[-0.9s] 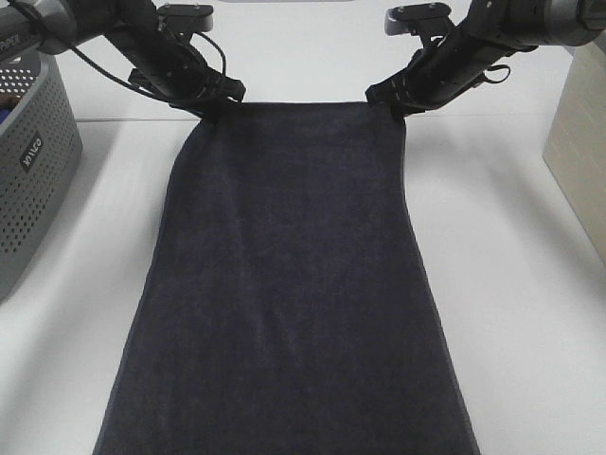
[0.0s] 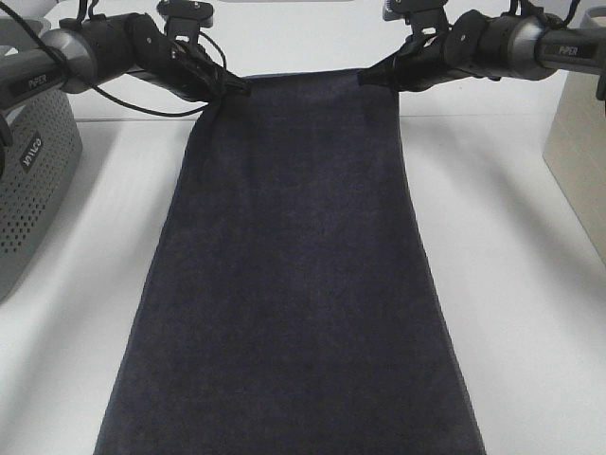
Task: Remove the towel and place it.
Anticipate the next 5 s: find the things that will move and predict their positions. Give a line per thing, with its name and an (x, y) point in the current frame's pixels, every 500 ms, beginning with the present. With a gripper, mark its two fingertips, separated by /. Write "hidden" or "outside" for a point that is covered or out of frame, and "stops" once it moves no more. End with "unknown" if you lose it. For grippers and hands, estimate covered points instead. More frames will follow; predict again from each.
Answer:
dark navy towel: (291, 287) (290, 293) (290, 298) stops
left gripper: (248, 87)/(244, 92) (249, 90)/(246, 96) (251, 93)/(247, 99) (250, 95)/(247, 102) (230, 86)/(226, 94) (226, 81)/(224, 92) (227, 57)/(226, 76) (228, 56)/(227, 73) (223, 79)/(221, 92) (217, 103)/(214, 113) (216, 112)/(214, 122)
right gripper: (360, 79)/(367, 83) (360, 85)/(367, 91) (359, 92)/(367, 98) (359, 99)/(368, 107) (357, 115)/(373, 128) (357, 121)/(374, 135) (357, 129)/(371, 144) (356, 130)/(371, 145) (357, 130)/(369, 148) (357, 131)/(366, 152) (357, 132)/(366, 154)

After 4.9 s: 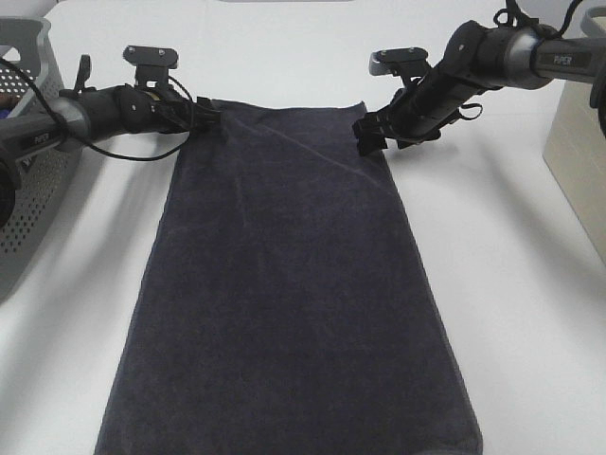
left gripper: (219, 113)/(217, 123) (209, 109)/(206, 119) (203, 92)/(198, 103) (205, 68)/(199, 79) (229, 119)/(222, 130) (227, 122)/(218, 133) (221, 74)/(210, 90) (197, 39)/(153, 43) (167, 9)/(104, 9) outside outside
right gripper: (357, 132)/(365, 154) (358, 134)/(366, 156) (360, 127)/(377, 141) (366, 104)/(407, 96) (366, 116)/(408, 108) (367, 118)/(407, 111) (368, 117)/(409, 111) (396, 67)/(445, 64) (431, 34)/(489, 33) outside outside

